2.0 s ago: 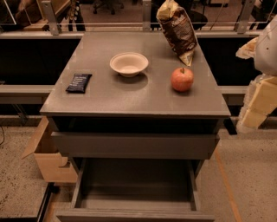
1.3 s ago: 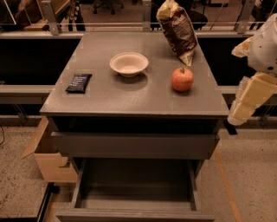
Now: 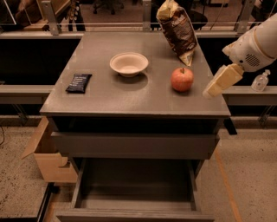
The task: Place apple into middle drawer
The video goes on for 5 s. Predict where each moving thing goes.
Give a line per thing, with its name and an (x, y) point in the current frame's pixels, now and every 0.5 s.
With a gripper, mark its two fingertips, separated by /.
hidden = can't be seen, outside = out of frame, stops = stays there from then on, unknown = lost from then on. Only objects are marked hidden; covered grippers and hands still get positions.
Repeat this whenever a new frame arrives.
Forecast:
red apple: (182, 80) (182, 80) (182, 80) (182, 80) (182, 80) (182, 80) (182, 80) (180, 78) (183, 80) (189, 86) (191, 88)
robot gripper with yellow fingers: (206, 95)/(223, 50) (198, 93)/(217, 54) (192, 91)/(212, 56) (187, 90)/(208, 57) (182, 89)/(202, 57) (177, 89)/(193, 61) (173, 86)/(182, 69) (171, 84)/(179, 67) (175, 89)/(182, 68) (180, 96)/(187, 72) (182, 98)/(189, 73)

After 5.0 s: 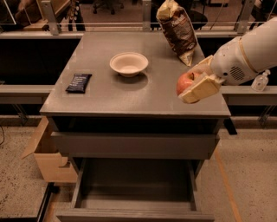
red apple: (191, 88) (193, 104) (191, 130) (189, 152) (186, 158) (181, 166) (173, 173) (165, 182) (164, 184) (159, 186) (154, 186)
robot gripper with yellow fingers: (182, 98)/(189, 73) (182, 117)/(189, 88) (181, 145)/(187, 115) (179, 167)/(185, 137) (176, 171)/(182, 143) (171, 178)/(178, 152) (164, 184)/(171, 160) (157, 192)/(164, 170) (155, 194)/(163, 173) (151, 195)/(159, 175) (147, 195)/(154, 175)

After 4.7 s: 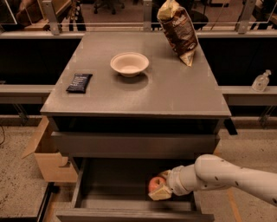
red apple: (158, 186) (152, 185) (146, 186) (143, 187) (138, 186) (132, 185) (131, 185) (130, 185) (130, 185) stops
robot gripper with yellow fingers: (150, 196)/(158, 175) (145, 195)/(152, 175) (139, 195)/(145, 176) (136, 195)/(142, 176) (131, 195)/(137, 175) (126, 194)/(132, 174) (125, 194)/(131, 174) (124, 193)/(130, 174) (124, 194)/(130, 175) (124, 195)/(132, 173) (127, 196)/(139, 169)

